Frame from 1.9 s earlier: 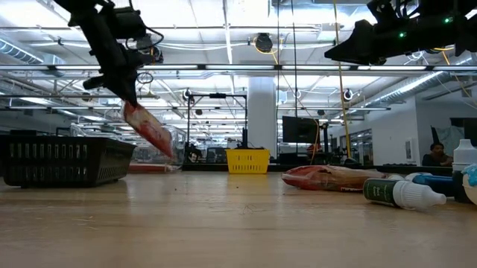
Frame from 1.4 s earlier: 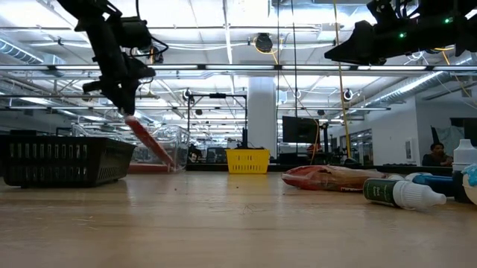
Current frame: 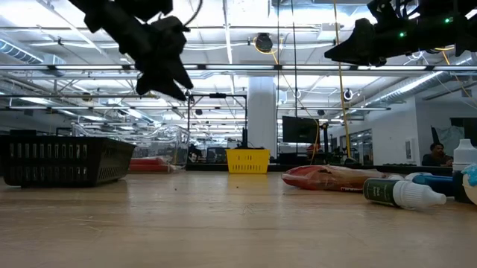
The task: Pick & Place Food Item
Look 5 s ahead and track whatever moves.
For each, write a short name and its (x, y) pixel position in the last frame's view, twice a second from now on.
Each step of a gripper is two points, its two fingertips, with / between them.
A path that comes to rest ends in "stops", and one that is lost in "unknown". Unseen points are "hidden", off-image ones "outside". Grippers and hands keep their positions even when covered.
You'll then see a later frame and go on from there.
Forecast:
red snack packet: (332, 178) (332, 178) (332, 178) (332, 178) (332, 178) (330, 177) (319, 174) (308, 161) (311, 172) stops
robot's left gripper: (185, 100)/(191, 90) (177, 137)/(188, 137) (149, 143)/(160, 146) (147, 141)/(158, 145) (205, 125)/(214, 120) (227, 105)/(234, 97) (227, 105)/(234, 97) (228, 104)/(234, 96) (241, 85)/(246, 71) (238, 87)/(244, 76) (237, 89)/(244, 78)
robot's right gripper: (325, 54)/(330, 57) (325, 54)/(330, 57) (325, 54)/(330, 57) (323, 56)/(326, 60) (349, 119)/(347, 126) (362, 166)/(355, 167) (352, 180)/(351, 180) (319, 135)/(319, 135) (305, 78)/(305, 78) (323, 99)/(317, 101) (329, 176)/(319, 174)

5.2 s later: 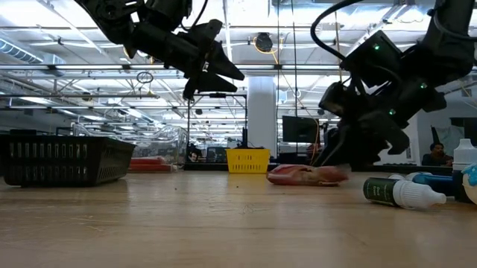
red snack packet: (309, 175) (297, 171) (291, 112) (289, 83) (291, 80) (291, 75) (291, 71) (291, 71) (291, 70) (271, 73) (218, 82)
robot's left gripper: (237, 89)/(244, 78) (236, 90)/(243, 80) (240, 85)/(247, 72) (251, 62)/(250, 57) (249, 55)/(254, 40) (273, 61)/(277, 44) (283, 60)/(288, 42) (278, 72)/(283, 55) (280, 64)/(280, 63) (269, 44)/(270, 44) (219, 47)/(219, 47)
robot's right gripper: (333, 192)/(325, 189) (328, 191)/(328, 191) (299, 105)/(299, 105) (296, 78)/(296, 78) (299, 76)/(299, 76) (298, 61)/(298, 61) (300, 66)/(300, 66) (301, 68)/(301, 68) (301, 68)/(301, 68) (297, 64)/(297, 64) (296, 85)/(297, 86)

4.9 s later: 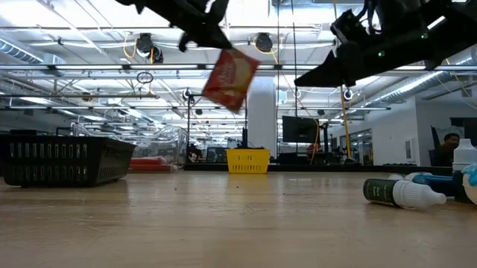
red snack packet: (231, 80) (166, 94) (151, 115) (153, 131) (152, 146) (151, 158) stops
robot's left gripper: (229, 45)/(230, 45) (160, 61)/(160, 61) (139, 85)/(140, 85) (142, 102)/(144, 102) (140, 103)/(144, 101) (141, 104)/(147, 101) (159, 72)/(163, 70) (172, 66)/(175, 62) (161, 51)/(161, 47) (139, 54)/(138, 48) (131, 68)/(129, 62)
robot's right gripper: (296, 81)/(296, 82) (297, 89)/(298, 89) (296, 90)/(298, 90) (296, 90)/(298, 90) (296, 90)/(298, 90) (297, 90)/(298, 91) (298, 95)/(299, 95) (298, 93)/(299, 93) (317, 68)/(318, 71) (345, 36)/(343, 43) outside/(364, 9)

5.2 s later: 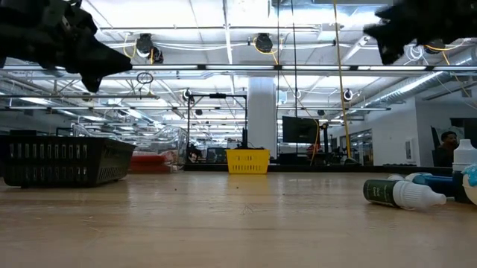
small white dropper bottle: (426, 181) (426, 181) (426, 181) (426, 181) (422, 176) (417, 169) (412, 162) (348, 132) (284, 97) (249, 94) hidden
robot's right gripper: (376, 14)/(364, 29) outside outside outside outside outside (419, 167)/(418, 169) (340, 128)/(339, 132) (280, 83)/(279, 87) (246, 86)/(247, 88) (236, 109)/(238, 111)

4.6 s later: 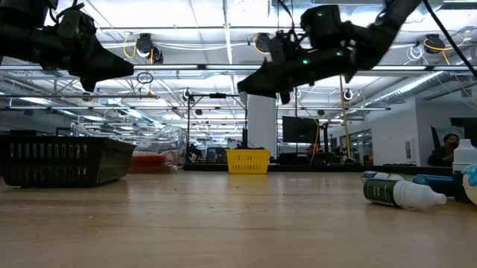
dark bottle with white cap: (466, 171) (466, 171) (466, 171) (466, 171) (466, 171) (466, 171) (466, 171) (465, 171) (461, 169) (397, 144) (293, 109)
robot's right gripper: (240, 86)/(242, 89) (239, 119)/(241, 120) (246, 140)/(249, 141) (245, 138)/(251, 141) (268, 86)/(269, 94) (373, 78)/(360, 90) outside/(439, 120) outside/(447, 150) (476, 152)/(463, 153) (392, 108)/(386, 110) (287, 90)/(286, 92)

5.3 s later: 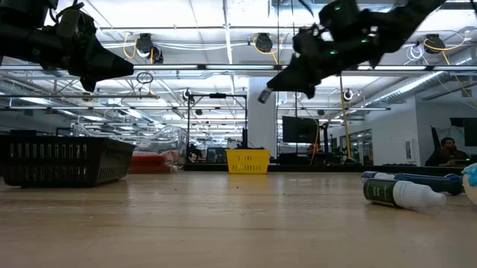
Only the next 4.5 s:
dark bottle with white cap: (266, 94) (247, 127) (245, 151) hidden hidden hidden hidden hidden hidden hidden
robot's right gripper: (269, 84)/(269, 86) (246, 118)/(247, 119) (248, 144)/(250, 144) (253, 152)/(254, 153) (251, 153)/(254, 153) (258, 127)/(261, 129) (328, 95)/(324, 101) (383, 144)/(373, 151) (427, 175)/(418, 179) (449, 176)/(437, 181)

